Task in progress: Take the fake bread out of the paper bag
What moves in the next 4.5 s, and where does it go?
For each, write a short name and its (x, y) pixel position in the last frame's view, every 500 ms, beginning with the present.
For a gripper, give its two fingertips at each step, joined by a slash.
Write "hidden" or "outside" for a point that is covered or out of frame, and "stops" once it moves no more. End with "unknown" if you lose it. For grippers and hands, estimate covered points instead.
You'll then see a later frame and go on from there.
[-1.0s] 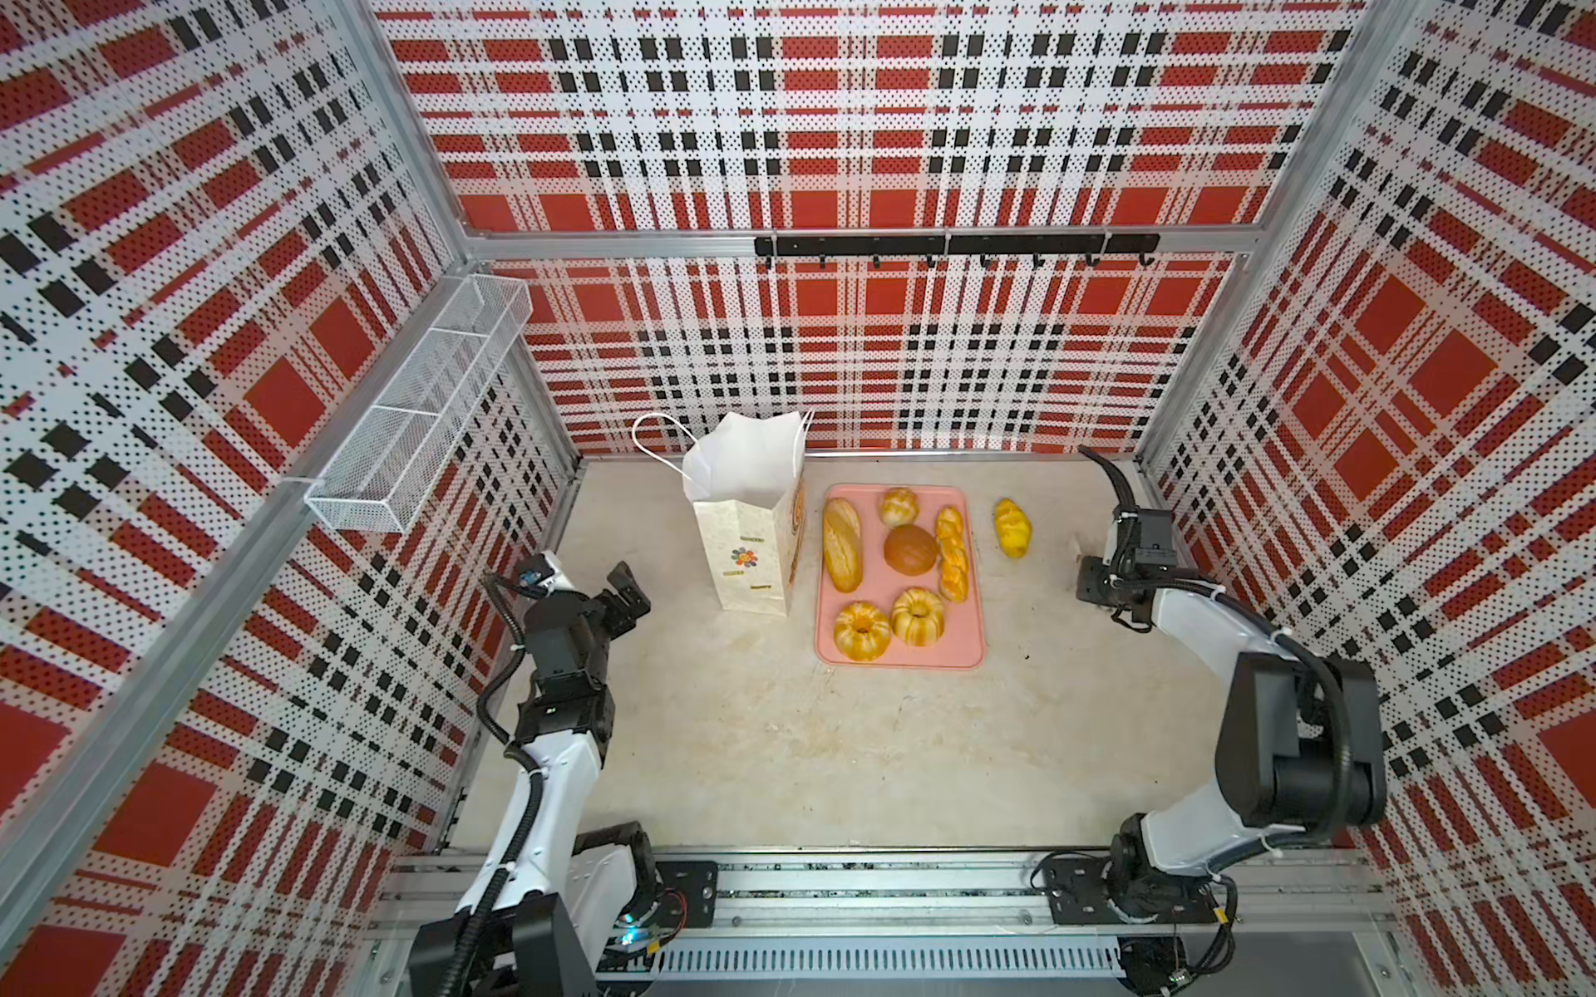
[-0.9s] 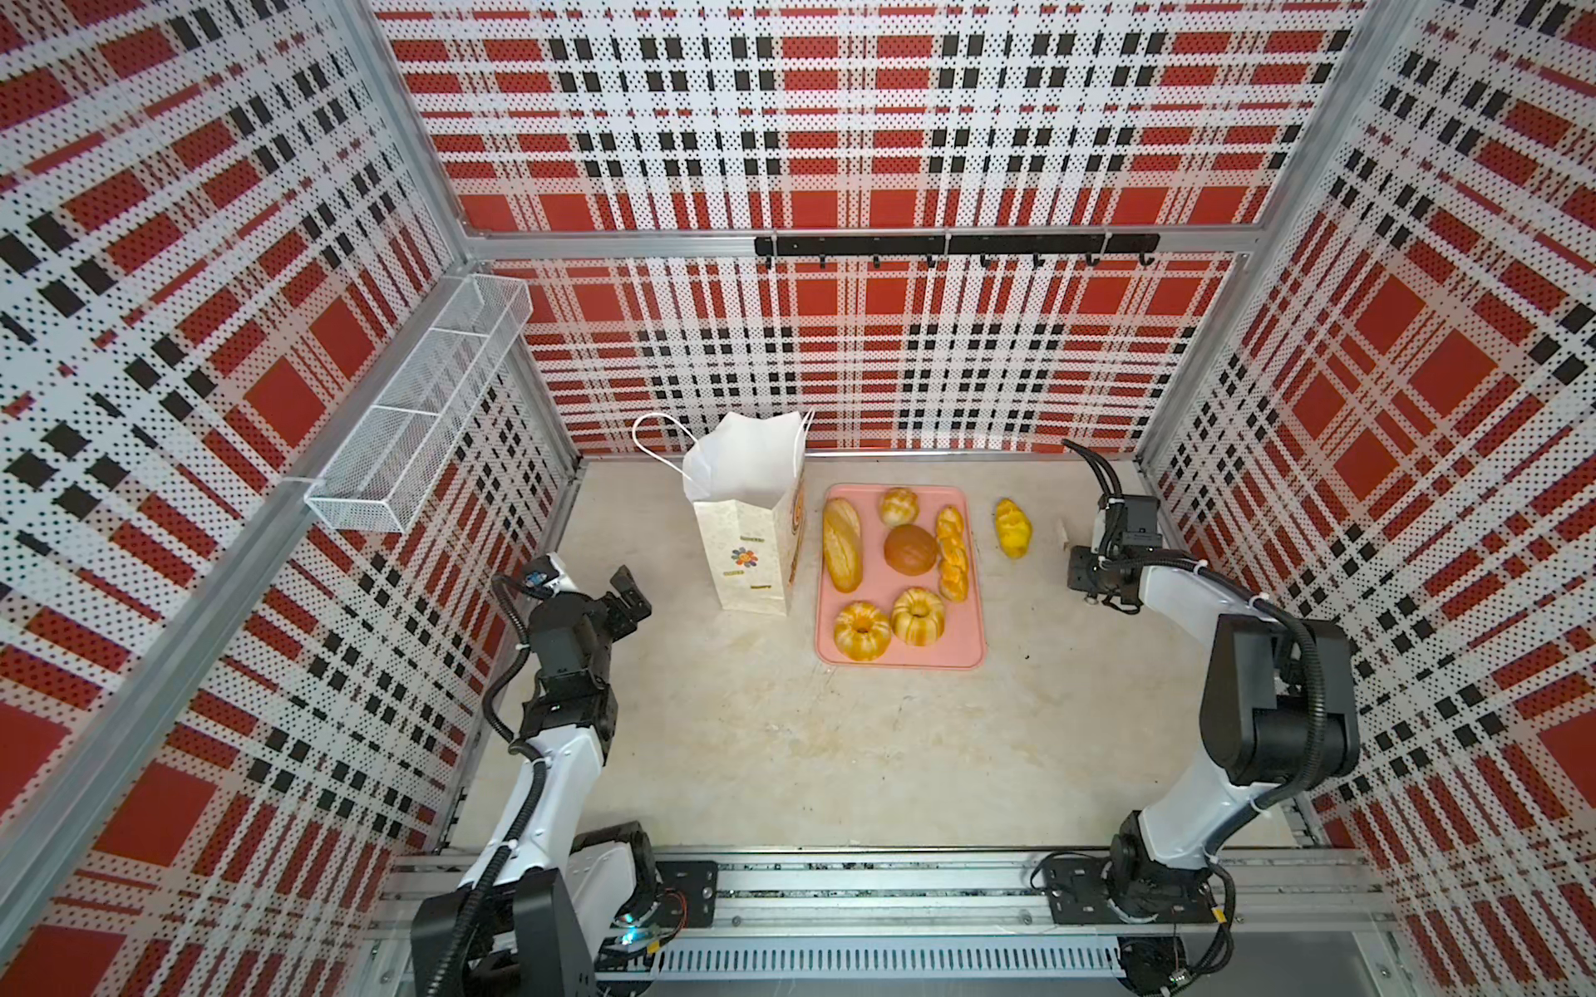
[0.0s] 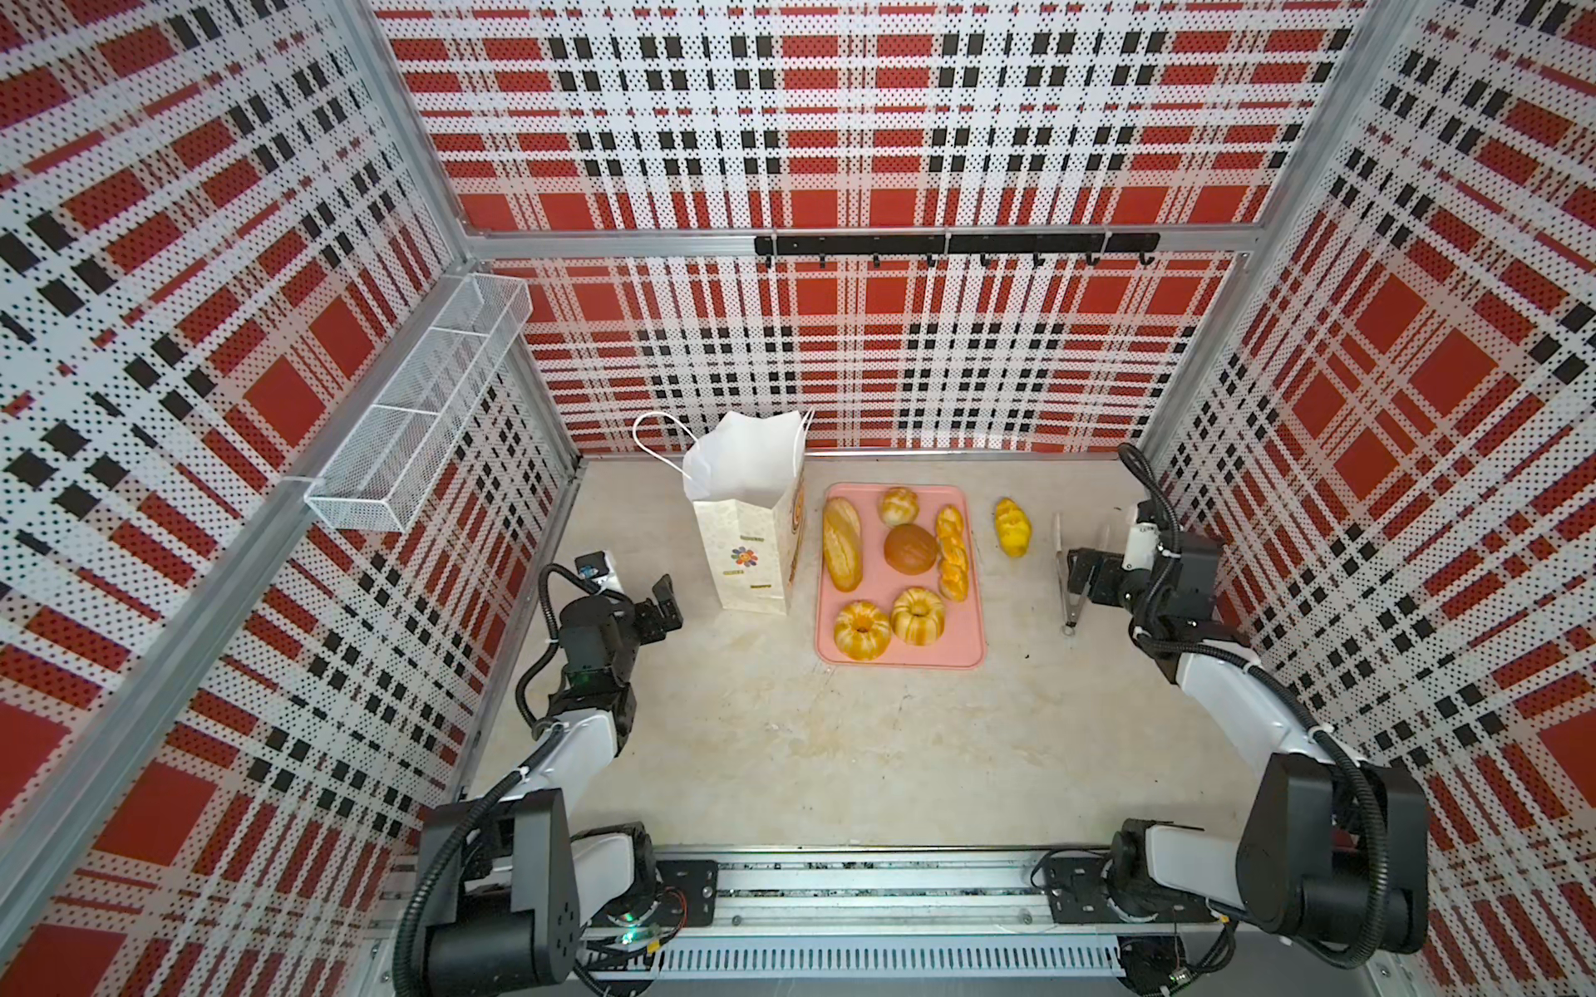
white paper bag: (748, 511) (748, 511) (748, 511) (748, 508) (754, 492) (766, 474) stops
robot's left gripper: (605, 593)/(664, 579) (662, 595)/(724, 600) (676, 603)/(735, 598) (690, 618)/(745, 604) (713, 592)/(763, 572) (728, 568)/(775, 545) (644, 588)/(699, 567) (611, 587)/(668, 577) (673, 576)/(728, 586) (672, 573)/(730, 581)
robot's right gripper: (1071, 555)/(1130, 564) (1074, 567)/(1134, 575) (1075, 567)/(1134, 576) (1074, 571)/(1134, 579) (1080, 570)/(1141, 579) (1084, 576)/(1147, 585) (1073, 581)/(1133, 591) (1049, 583)/(1105, 587) (1029, 582)/(1085, 576) (1029, 583)/(1084, 577)

